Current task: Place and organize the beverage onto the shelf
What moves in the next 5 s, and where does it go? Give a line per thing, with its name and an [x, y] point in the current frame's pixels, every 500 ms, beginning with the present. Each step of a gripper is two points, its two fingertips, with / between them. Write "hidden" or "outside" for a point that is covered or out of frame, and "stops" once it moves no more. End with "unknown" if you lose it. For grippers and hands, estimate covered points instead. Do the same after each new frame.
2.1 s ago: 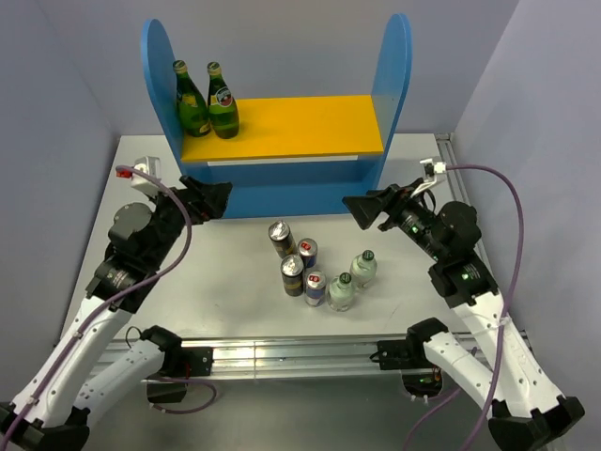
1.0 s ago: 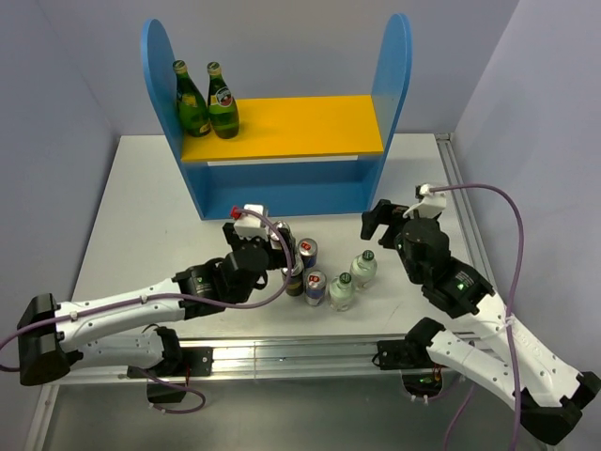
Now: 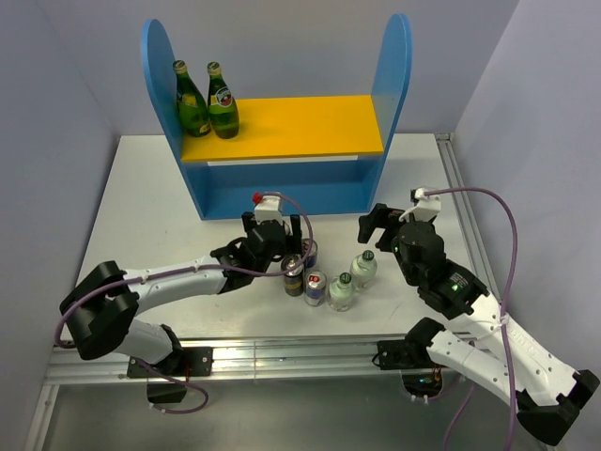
black and yellow can: [283, 240] [280, 239] [247, 219] hidden hidden hidden hidden hidden [215, 188] stops
robot's left gripper: [269, 230]/[300, 232] [270, 228]/[290, 229] [233, 207]/[253, 204] [209, 187]/[228, 181] [206, 183]/[224, 177] [201, 183]/[228, 173] [197, 185]/[227, 175] [202, 179]/[236, 169] [245, 238]/[276, 245] [264, 264]/[287, 280] [262, 273]/[289, 285]

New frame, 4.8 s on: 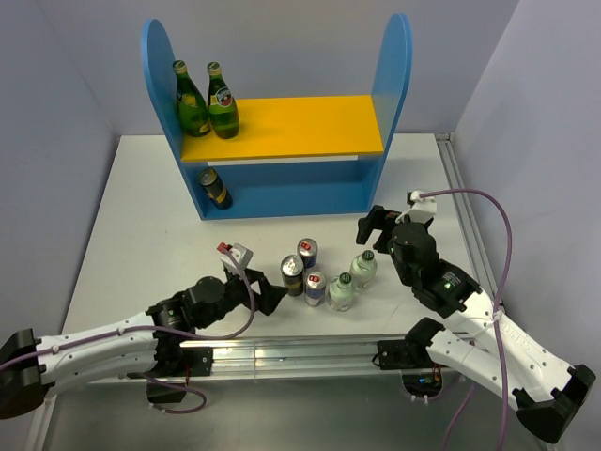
black and yellow can: [293, 275] [294, 274] [291, 267] [278, 264] [263, 258] [245, 238] hidden hidden hidden hidden hidden
robot's left gripper: [263, 274]/[287, 288] [269, 274]/[297, 285] [275, 260]/[304, 266] [286, 252]/[306, 256] [264, 247]/[285, 248] [229, 211]/[249, 208] [237, 189]/[256, 186] [238, 184]/[257, 181] [227, 181]/[246, 177] [225, 181]/[251, 175] [225, 182]/[254, 176]

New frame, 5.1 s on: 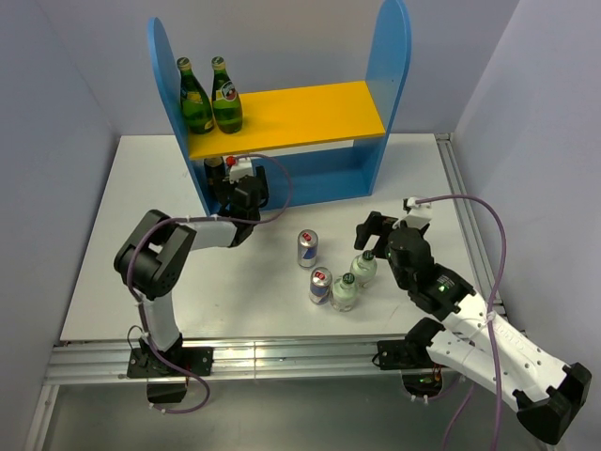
blue and silver Red Bull can: [307, 249] [307, 249] [307, 249] [307, 249] [307, 249] hidden hidden hidden [303, 92] [304, 96] [304, 97]
robot's left gripper: [226, 186]/[255, 180] [224, 187]/[254, 180] [251, 219]/[284, 222] [268, 255]/[296, 265] [287, 250]/[314, 259] [301, 240]/[321, 247] [299, 232]/[317, 237] [308, 130]/[331, 133] [293, 92]/[314, 94] [295, 90]/[319, 92] [283, 91]/[319, 96]

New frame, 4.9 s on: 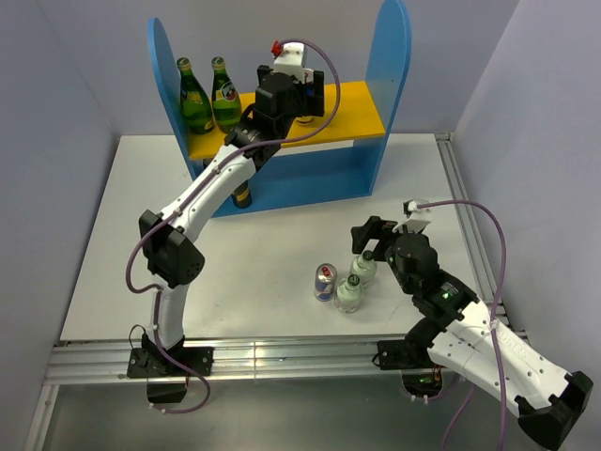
clear bottle with green cap: [362, 270] [362, 270] [362, 270] hidden hidden hidden hidden hidden [345, 201] [345, 195] [344, 187]
robot's left gripper: [286, 88]/[321, 92] [281, 113]/[321, 120] [274, 193]/[311, 201] [268, 205]/[305, 212] [266, 211]/[301, 217] [260, 216]/[295, 223] [258, 217]/[294, 223] [255, 221]/[290, 226] [251, 222]/[286, 227] stops
robot's right gripper: [353, 228]/[384, 231] [350, 233]/[381, 235] [363, 250]/[394, 259] [351, 265]/[383, 273] [353, 257]/[384, 265] [357, 248]/[375, 253] [364, 243]/[375, 247] [357, 231]/[368, 233] [350, 189]/[360, 192] [349, 171]/[358, 174] [349, 153]/[358, 156]

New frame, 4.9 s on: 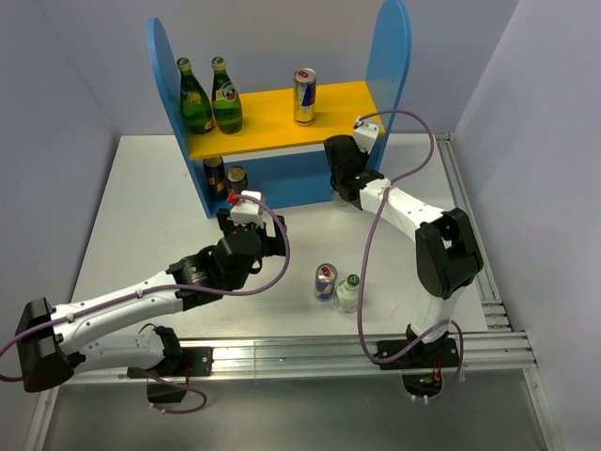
blue and silver Red Bull can: [304, 97] [305, 92] [305, 90] [305, 88] [304, 85] stops
clear bottle with green cap: [345, 188] [342, 181] [339, 175] hidden hidden hidden hidden hidden [330, 162] stops
robot's right gripper: [349, 157]/[358, 161] [348, 152]/[357, 156] [353, 150]/[361, 155] [347, 144]/[356, 149] [338, 140]/[359, 153] [330, 140]/[357, 154] [318, 145]/[346, 155] [313, 140]/[343, 148] [337, 178]/[368, 190] [330, 259]/[362, 265] [337, 290]/[367, 296]

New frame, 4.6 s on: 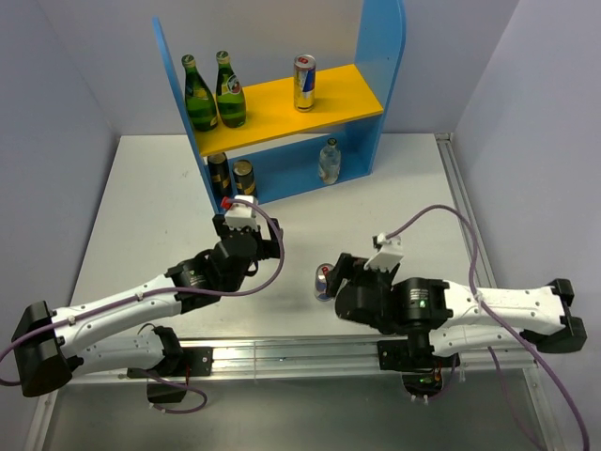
blue and silver Red Bull can: [325, 283] [324, 282] [324, 282] [323, 282] [320, 281] [316, 279] [310, 278] stops
robot's right gripper: [328, 272]/[361, 277] [339, 288]/[369, 295] [345, 279]/[366, 284] [355, 271]/[366, 273] [353, 270]/[365, 272] [342, 260]/[354, 262] [338, 237]/[350, 238] [325, 213]/[337, 214] [308, 174]/[318, 175] [310, 160]/[320, 162] [309, 151]/[319, 152]

